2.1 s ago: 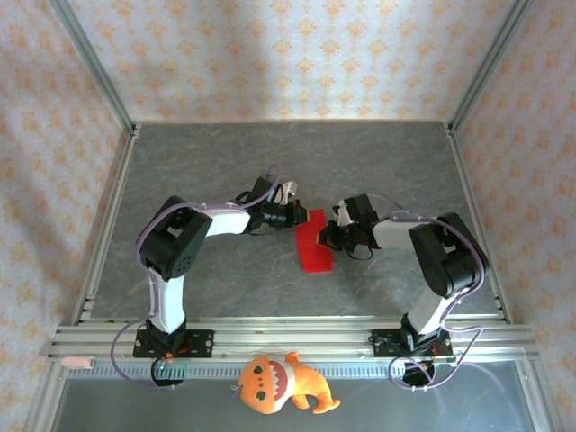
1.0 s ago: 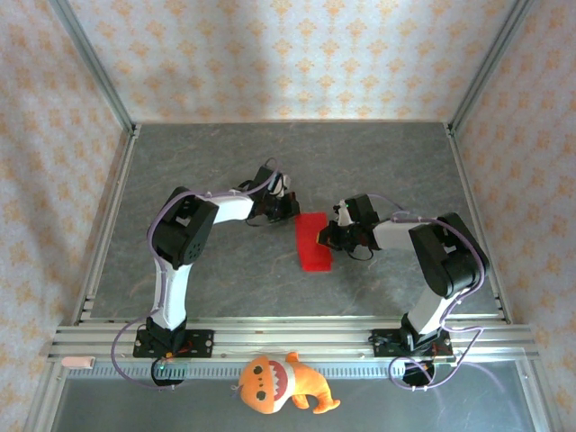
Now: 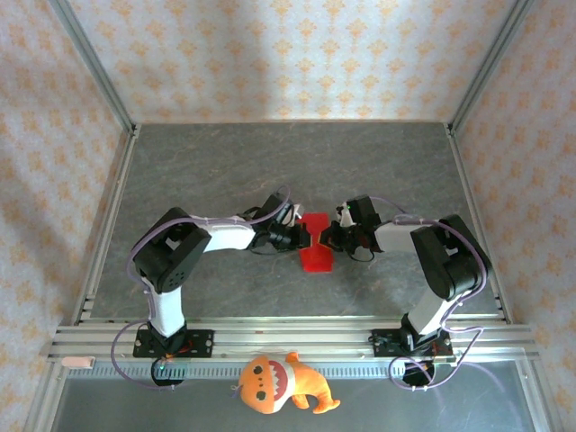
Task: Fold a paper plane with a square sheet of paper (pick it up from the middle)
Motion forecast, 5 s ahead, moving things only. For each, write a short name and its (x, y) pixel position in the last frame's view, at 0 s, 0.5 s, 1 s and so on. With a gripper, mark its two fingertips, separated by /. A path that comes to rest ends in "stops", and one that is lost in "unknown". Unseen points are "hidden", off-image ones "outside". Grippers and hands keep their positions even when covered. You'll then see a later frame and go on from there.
robot's left gripper: (311, 244)/(311, 244) (303, 250)/(303, 250) (308, 247)/(308, 247) (304, 257)/(304, 257) (307, 252)/(307, 252) (305, 264)/(305, 264) (297, 264)/(297, 264) (309, 270)/(309, 270) (298, 278)/(298, 278) (310, 252)/(310, 252) (303, 265)/(304, 265)

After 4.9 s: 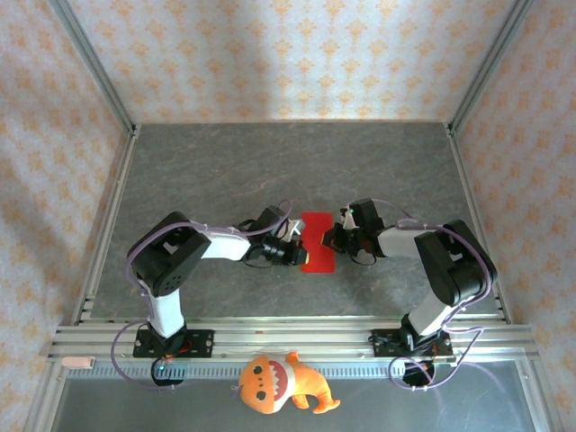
robot's left gripper: (307, 261)/(307, 261) (297, 267)/(297, 267) (310, 265)/(310, 265) (299, 276)/(299, 276) (294, 239)/(294, 239) (313, 222)/(313, 222) (310, 225)/(310, 225) (310, 226)/(310, 226) (310, 226)/(310, 226) (310, 226)/(313, 226) (309, 227)/(315, 225)
robot's right gripper: (323, 243)/(324, 243) (323, 243)/(324, 243) (323, 243)/(324, 243) (323, 243)/(323, 243) (334, 213)/(339, 216) (341, 245)/(348, 250) (332, 256)/(340, 261) (328, 257)/(335, 262) (322, 239)/(327, 243) (326, 240)/(327, 241) (326, 241)/(326, 241)

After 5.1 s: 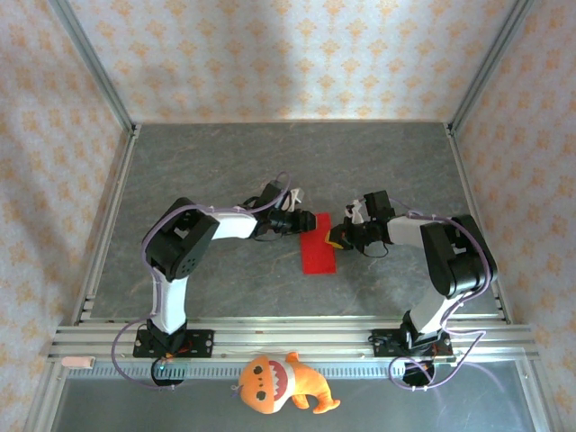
robot's left gripper: (308, 226)/(316, 225) (295, 213)/(306, 212) (282, 216)/(300, 220) (269, 213)/(289, 222) (257, 215)/(279, 221) (297, 236)/(316, 249) (316, 253)/(333, 276) (312, 245)/(328, 267) (318, 244)/(328, 260) (323, 251)/(324, 252) (321, 238)/(321, 238)
robot's right gripper: (326, 241)/(326, 241) (326, 236)/(326, 237) (326, 233)/(326, 233) (324, 232)/(324, 233) (324, 233)/(324, 233) (324, 232)/(325, 233) (324, 232)/(325, 233) (324, 232)/(325, 233) (324, 232)/(325, 233) (324, 231)/(325, 233) (346, 228)/(350, 231)

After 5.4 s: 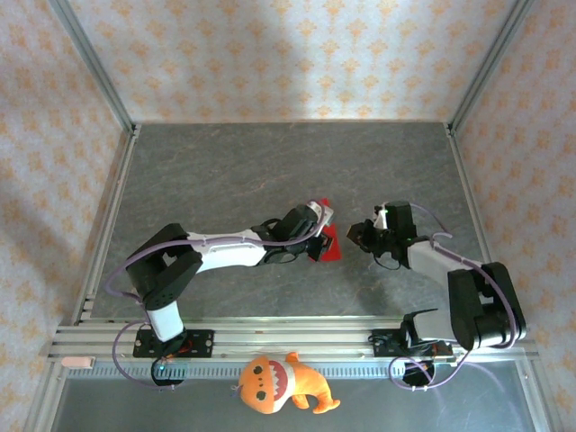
robot's left gripper: (330, 240)/(330, 240) (336, 240)/(336, 240) (336, 240)/(336, 240) (329, 235)/(329, 236) (319, 240)/(320, 240) (317, 239)/(317, 239) (315, 241)/(315, 241) (316, 242)/(316, 242) (315, 245)/(315, 245) (313, 242)/(313, 242) (311, 242)/(311, 242)
robot's right gripper: (347, 235)/(349, 236) (340, 242)/(340, 242) (333, 248)/(333, 248) (334, 249)/(334, 249) (334, 249)/(334, 249) (334, 249)/(334, 249) (334, 249)/(334, 249) (333, 246)/(333, 246) (332, 254)/(333, 254) stops

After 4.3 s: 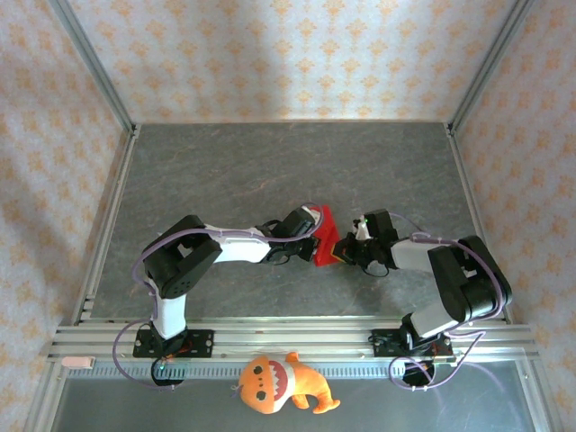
robot's left gripper: (314, 243)/(314, 243) (313, 241)/(313, 241) (312, 241)/(312, 241) (314, 241)/(314, 241) (318, 240)/(318, 240) (310, 240)/(322, 244) (318, 241)/(326, 242) (322, 240)/(328, 242) (319, 242)/(324, 243) stops

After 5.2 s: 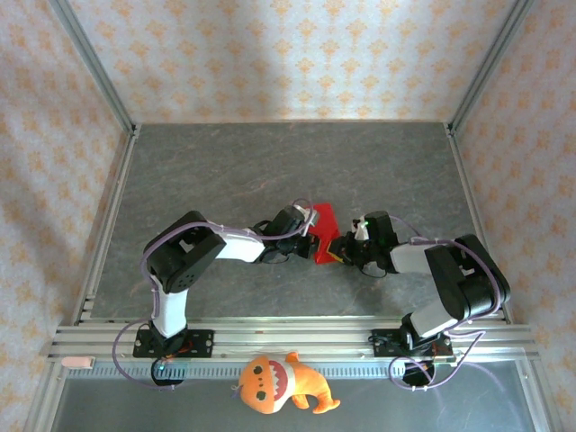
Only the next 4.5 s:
robot's right gripper: (327, 250)/(330, 253) (328, 251)/(330, 253) (328, 251)/(330, 253) (328, 251)/(330, 253) (328, 247)/(329, 248) (322, 233)/(323, 233) (326, 241)/(326, 241) (329, 234)/(330, 234) (335, 228)/(335, 229) (339, 227)/(339, 227)

